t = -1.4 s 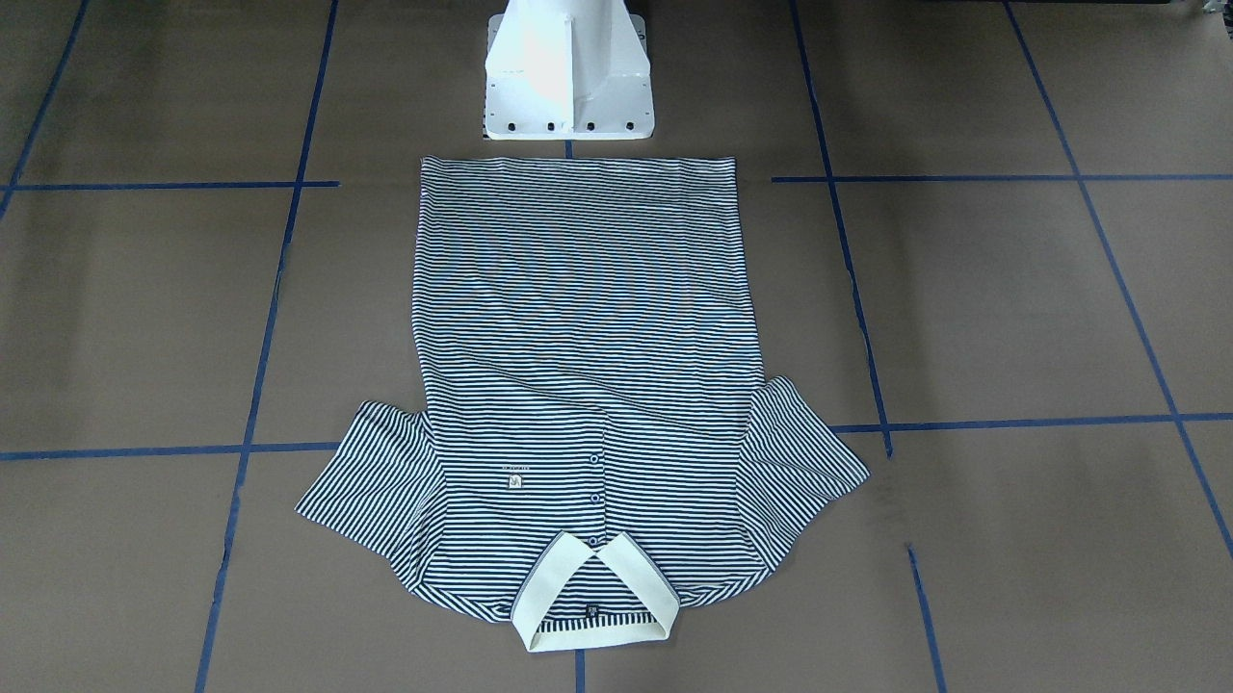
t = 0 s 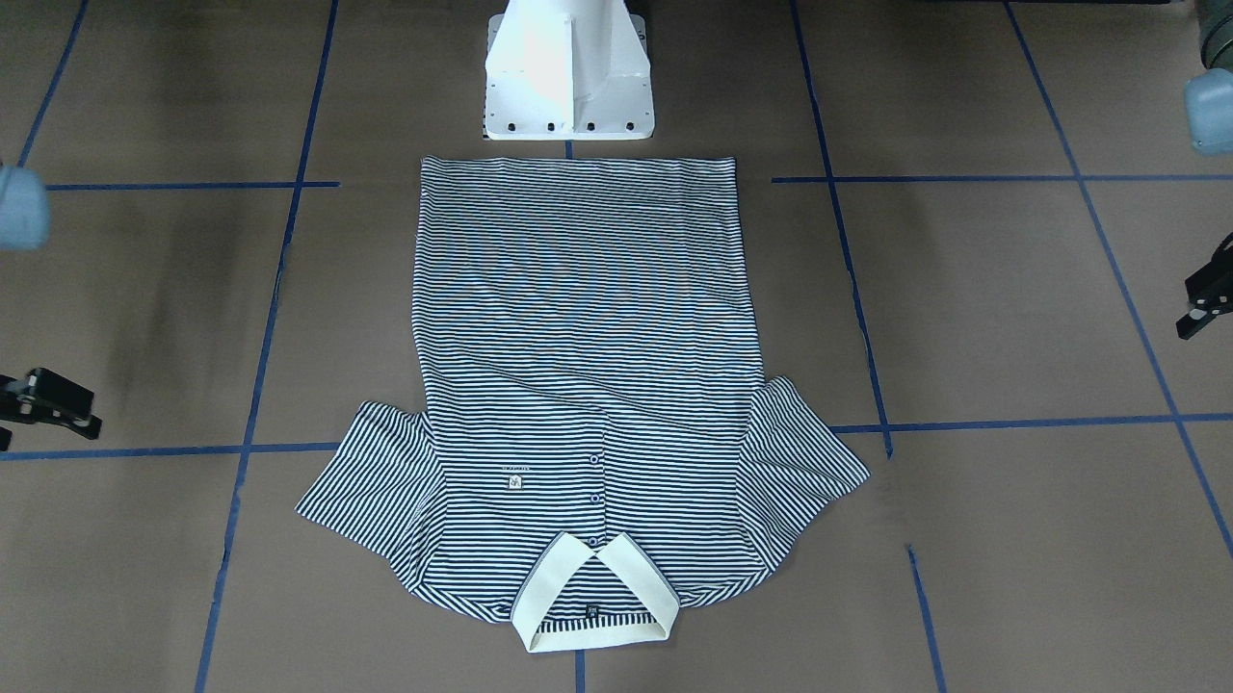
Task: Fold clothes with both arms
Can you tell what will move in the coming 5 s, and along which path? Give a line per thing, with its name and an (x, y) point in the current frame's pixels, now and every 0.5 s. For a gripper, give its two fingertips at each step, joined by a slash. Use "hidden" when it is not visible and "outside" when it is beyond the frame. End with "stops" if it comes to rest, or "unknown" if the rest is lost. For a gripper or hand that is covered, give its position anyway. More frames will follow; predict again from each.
robot's left gripper: outside/(1186, 334) (1212, 391)/(1126, 370) (1193, 394)/(1109, 376) (1192, 394)/(1108, 376) (1192, 393)/(1108, 375) (1192, 393)/(1108, 375) (1191, 393)/(1108, 375) (1191, 392)/(1108, 375) stops
robot's right gripper: (89, 429)/(6, 441) (261, 521)/(181, 527) (352, 524)/(275, 532) (349, 512)/(274, 518) (343, 506)/(275, 511) (337, 506)/(298, 510) (333, 511)/(331, 511) (382, 493)/(381, 493) (501, 459)/(501, 459) (528, 501)/(527, 501) (533, 513)/(531, 513)

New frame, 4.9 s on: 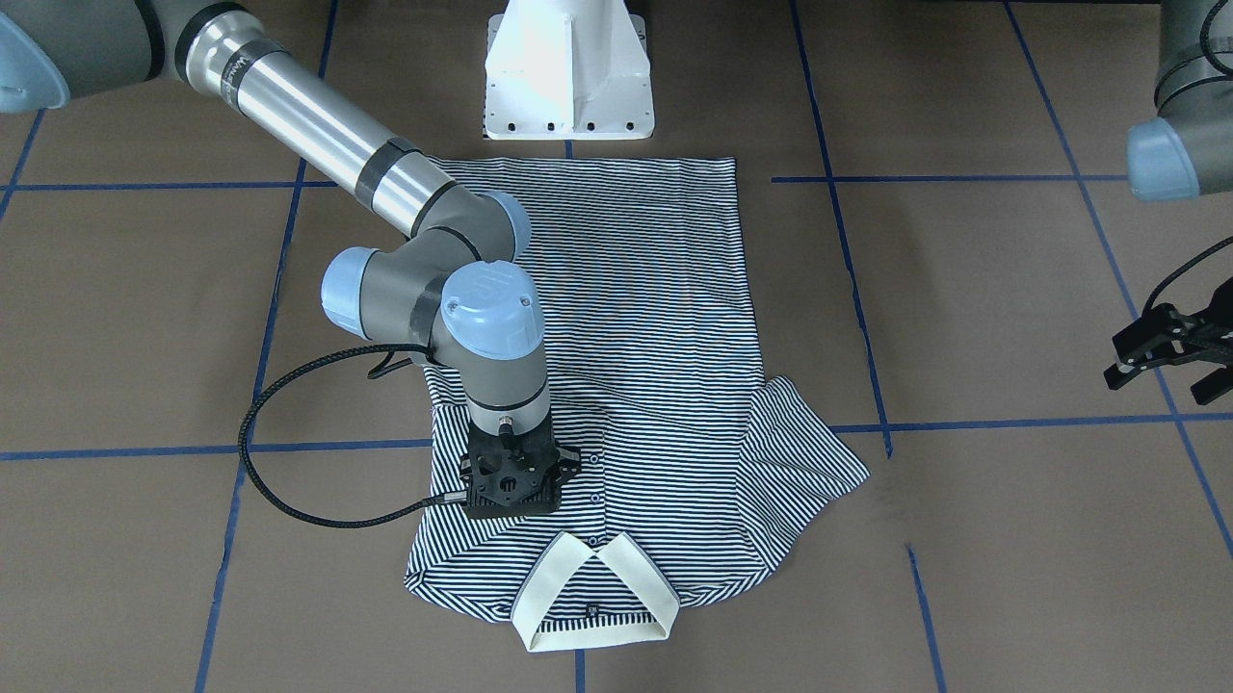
robot's left gripper: (1194, 399)/(1112, 384) (1190, 408)/(1108, 393) (1089, 443)/(1010, 436) (953, 449)/(882, 454) (893, 463)/(828, 471) (890, 477)/(828, 485) (878, 476)/(823, 482) (865, 477)/(827, 482) (840, 475)/(835, 476) (789, 444)/(788, 444) (672, 463)/(671, 464)
robot's right gripper: (532, 512)/(531, 512) (572, 503)/(520, 509) (544, 451)/(465, 458) (412, 405)/(327, 417) (358, 391)/(270, 404) stops

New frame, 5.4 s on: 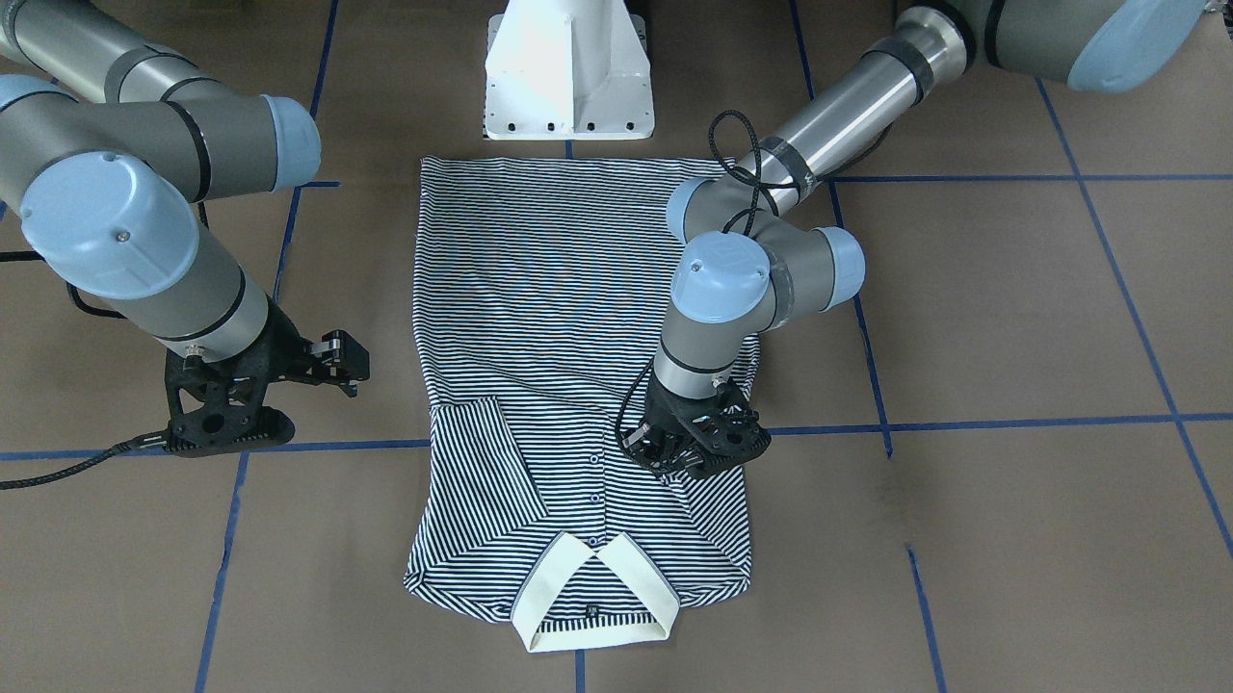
robot's left gripper: (655, 473)/(653, 473) (657, 467)/(619, 477) (680, 440)/(613, 449) (772, 360)/(703, 353) (823, 290)/(751, 278) (826, 283)/(754, 271) (822, 278)/(750, 266) (821, 275)/(749, 262) (817, 271)/(746, 260) (774, 221)/(712, 226) (740, 161)/(687, 177)
robot's right gripper: (351, 388)/(263, 401) (349, 392)/(263, 407) (338, 393)/(252, 401) (380, 306)/(306, 304) (434, 203)/(373, 200) (453, 169)/(396, 165) (447, 175)/(395, 169) (444, 172)/(411, 169) (432, 166)/(430, 166) stops

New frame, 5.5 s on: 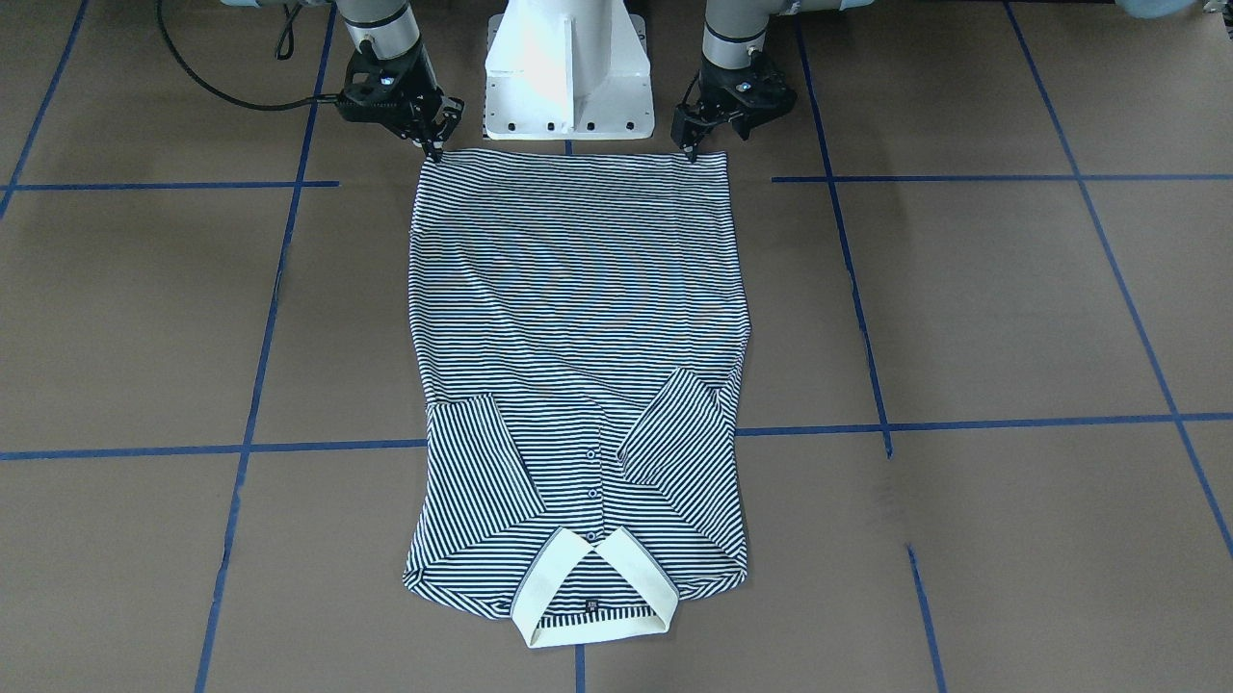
striped polo shirt with white collar: (578, 391) (578, 391) (578, 391) (578, 391) (577, 385) (573, 358) (570, 347) (568, 340) (567, 339) (572, 364) (577, 389)
robot's left gripper: (740, 141)/(691, 161) (741, 146)/(695, 166) (734, 148)/(696, 166) (713, 158)/(711, 159) (702, 143)/(701, 143) (707, 104)/(706, 104) (714, 42)/(713, 42) (702, 67)/(702, 67) (745, 174)/(744, 174) (767, 301)/(766, 301) (792, 378)/(791, 378)
robot's right gripper: (437, 160)/(435, 160) (437, 160)/(435, 160) (436, 161)/(435, 161) (435, 161)/(434, 161) (435, 156)/(433, 156) (426, 106)/(425, 106) (395, 69)/(393, 69) (396, 103)/(394, 103) (384, 215)/(382, 215) (397, 358)/(395, 358) (398, 454)/(396, 454)

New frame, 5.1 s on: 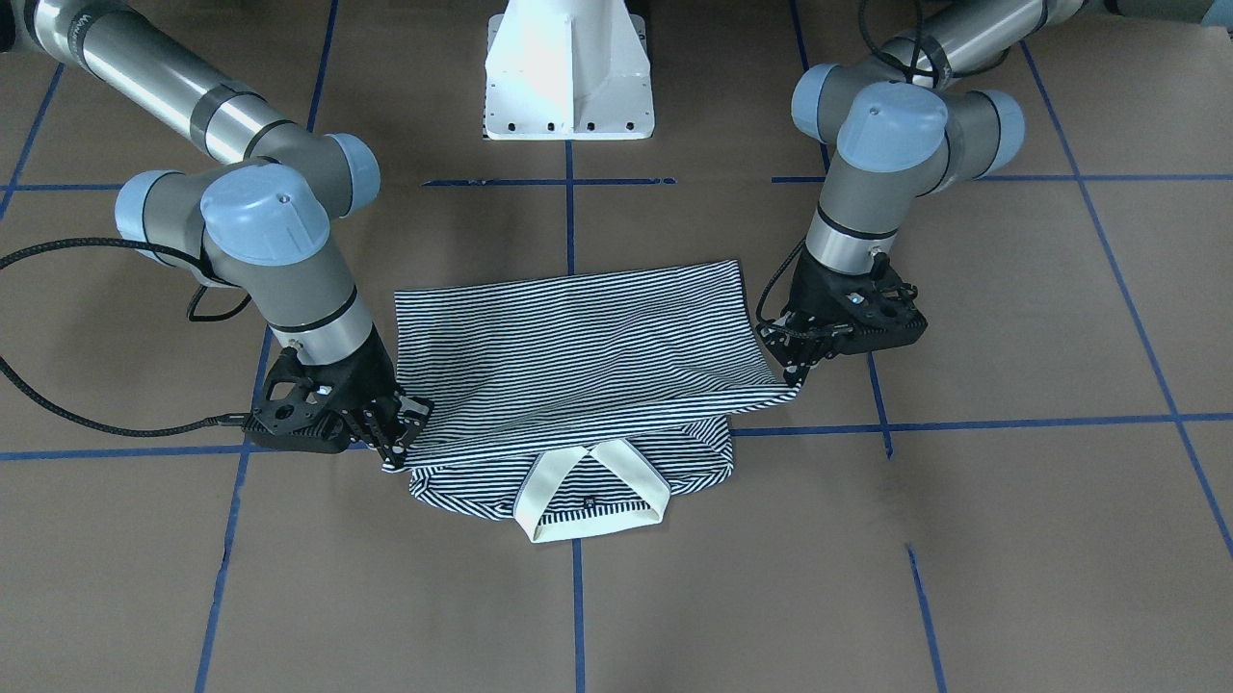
striped polo shirt with white collar: (578, 393) (577, 394) (576, 395) (576, 395) (576, 395) (576, 395) (563, 384) (538, 364) (510, 337) (481, 295) (477, 289)
robot's left gripper: (792, 384)/(791, 384) (780, 402)/(779, 402) (783, 405)/(758, 411) (798, 386)/(732, 399) (791, 377)/(724, 388) (793, 376)/(726, 387) (794, 376)/(727, 386) (792, 374)/(724, 384) (789, 370)/(721, 379) (781, 361)/(712, 368) (737, 303)/(673, 313)
robot's right gripper: (399, 461)/(397, 460) (408, 468)/(406, 468) (416, 465)/(400, 463) (437, 412)/(373, 408) (439, 330)/(377, 325) (436, 315)/(376, 311) (426, 311)/(394, 309) (410, 299)/(408, 299) (365, 222)/(363, 222) (375, 139)/(358, 139) (401, 157)/(348, 157)

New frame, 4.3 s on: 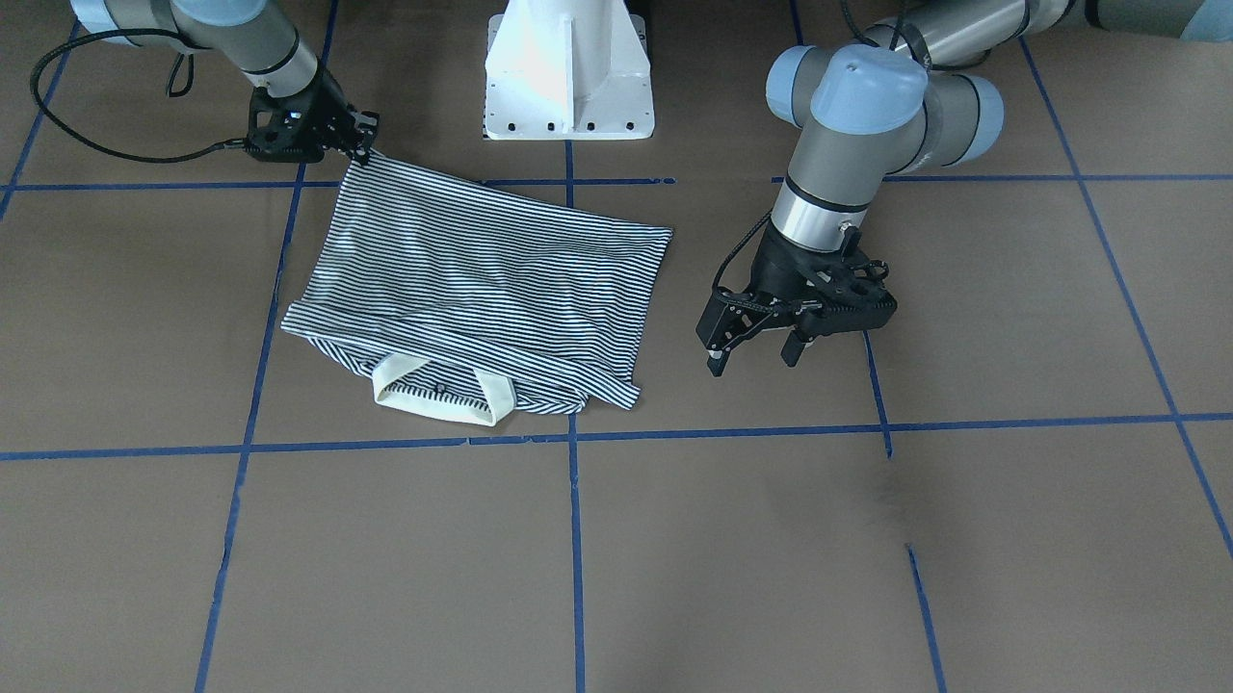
striped polo shirt with white collar: (482, 296) (478, 291) (476, 287) (476, 287) (476, 287) (477, 288) (499, 305) (542, 334) (560, 354) (568, 372) (576, 387)
robot's left gripper: (783, 363)/(715, 371) (758, 332)/(691, 339) (690, 243)/(637, 265) (672, 224)/(627, 250) (665, 233)/(637, 252) (651, 241)/(650, 242) (688, 290)/(686, 291) (721, 405)/(720, 406) (696, 514)/(694, 515) (707, 533)/(668, 542) (759, 508)/(684, 516)
robot's right gripper: (367, 152)/(362, 152) (394, 146)/(351, 146) (398, 182)/(341, 183) (416, 192)/(359, 195) (420, 191)/(364, 195) (419, 191)/(363, 194) (414, 193)/(358, 197) (411, 198)/(355, 200) (412, 199)/(356, 202) (421, 210)/(364, 212) (462, 249)/(396, 247)

